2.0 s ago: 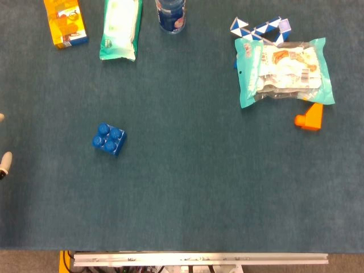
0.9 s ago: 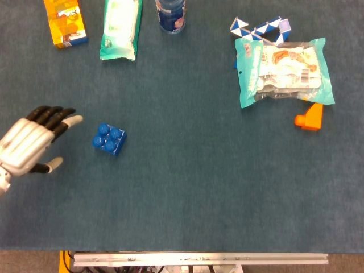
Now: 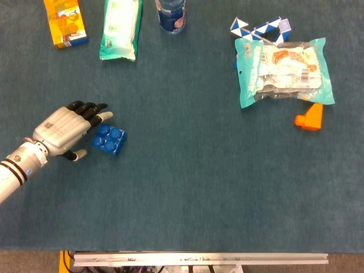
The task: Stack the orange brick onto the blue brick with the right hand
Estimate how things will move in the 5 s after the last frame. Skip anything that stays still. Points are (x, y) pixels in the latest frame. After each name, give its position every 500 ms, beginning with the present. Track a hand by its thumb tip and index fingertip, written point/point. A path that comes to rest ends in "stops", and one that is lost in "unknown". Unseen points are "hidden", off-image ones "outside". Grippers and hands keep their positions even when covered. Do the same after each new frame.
blue brick: (109, 139) (110, 141) (123, 140) (159, 139) (179, 137) (187, 135) stops
left robot hand: (85, 152)/(111, 114) (94, 150)/(113, 125) (109, 151)/(125, 123) (143, 149)/(161, 122) (163, 147)/(181, 121) (172, 144)/(190, 119) (160, 142)/(184, 105) (98, 127)/(113, 83) (53, 147)/(59, 100) (49, 151)/(53, 104) (49, 153)/(52, 105)
right robot hand: outside outside outside outside outside outside outside (363, 134)/(355, 87) (333, 139)/(314, 92) (326, 136)/(307, 93) (325, 133)/(310, 93)

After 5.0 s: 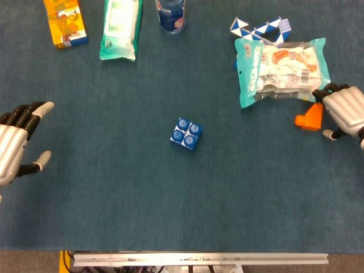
orange brick: (311, 118) (309, 125) (311, 128) (301, 134) (280, 142) (262, 146) stops
left robot hand: (49, 153)/(52, 105) (50, 155)/(55, 106) (54, 157)/(60, 109) (56, 157)/(63, 109) (53, 157)/(58, 109) (51, 158)/(56, 109) (52, 159)/(57, 110) (52, 159)/(56, 110) (53, 161)/(58, 112) (52, 162)/(57, 113) (50, 164)/(55, 114)
right robot hand: (325, 133)/(310, 93) (323, 140)/(303, 97) (332, 149)/(313, 105) (328, 161)/(305, 116) (306, 175)/(279, 134) (291, 175)/(261, 138) (294, 156)/(271, 127) (284, 151)/(266, 127) (280, 148)/(266, 130) (276, 148)/(264, 133) (272, 147)/(260, 134)

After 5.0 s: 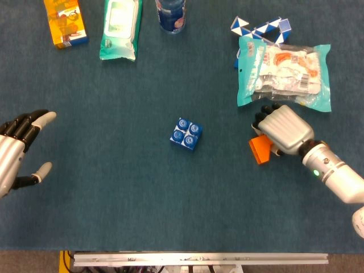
orange brick: (262, 148) (265, 143) (268, 131) (253, 122) (247, 121) (243, 125) (243, 126) (243, 126) (243, 126) (243, 126) (239, 131)
left robot hand: (50, 164)/(55, 114) (50, 164)/(55, 114) (51, 167)/(57, 117) (49, 168)/(55, 118) (47, 171)/(52, 121) (45, 174)/(50, 124) (44, 174)/(49, 124) (48, 176)/(56, 127) (52, 177)/(60, 129) (51, 179)/(60, 130) (49, 180)/(57, 130)
right robot hand: (272, 147)/(260, 134) (276, 143)/(262, 130) (274, 130)/(259, 121) (261, 119)/(244, 116) (259, 116)/(234, 118) (259, 117)/(224, 123) (256, 122)/(215, 120) (260, 127)/(237, 110) (259, 127)/(237, 107) (254, 132)/(231, 111) (246, 142)/(216, 126)

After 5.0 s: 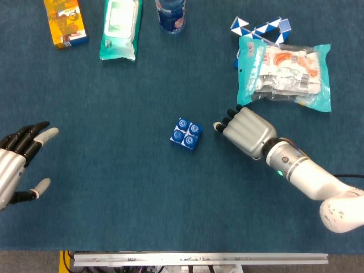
orange brick: (239, 131) (238, 132) (238, 132) (238, 132) (239, 131) (221, 129) (204, 132) (194, 137) stops
left robot hand: (49, 180)/(57, 130) (48, 181)/(57, 132) (47, 182)/(56, 132) (46, 183)/(55, 133) (46, 183)/(54, 133) (45, 182)/(53, 131) (44, 180)/(51, 129) (42, 178)/(48, 126) (42, 176)/(46, 124) stops
right robot hand: (246, 142)/(216, 126) (246, 140)/(218, 126) (246, 135)/(223, 121) (244, 135)/(228, 125) (244, 134)/(230, 125) (226, 131)/(211, 122) (211, 134)/(193, 126) (202, 136)/(182, 132) (200, 133)/(179, 131) (200, 135)/(178, 133) (200, 134)/(178, 134)

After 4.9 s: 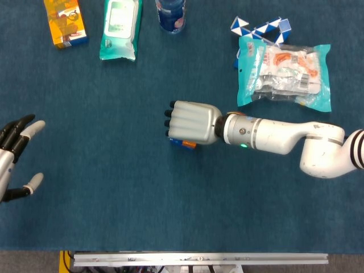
left robot hand: (41, 175)/(44, 123) (41, 175)/(43, 124) (41, 176)/(44, 124) (42, 177)/(44, 125) (42, 177)/(45, 126) (43, 178)/(46, 126) (42, 179)/(45, 126) (42, 180)/(45, 126) (43, 180)/(46, 126) (43, 179)/(46, 124) (32, 167)/(30, 112)
right robot hand: (200, 134)/(178, 134) (200, 134)/(178, 134) (200, 134)/(178, 134) (200, 135)/(178, 135) (201, 134)/(168, 132) (202, 134)/(166, 131) (201, 135)/(173, 132) (201, 136)/(178, 134) (201, 136)/(179, 134) (205, 132)/(158, 123) (250, 107)/(212, 83)

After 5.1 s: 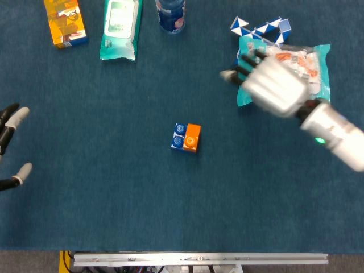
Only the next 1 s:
left robot hand: (30, 165)/(27, 109) (24, 159)/(19, 105) (23, 160)/(12, 107)
right robot hand: (259, 102)/(222, 75) (359, 104)/(352, 74) outside

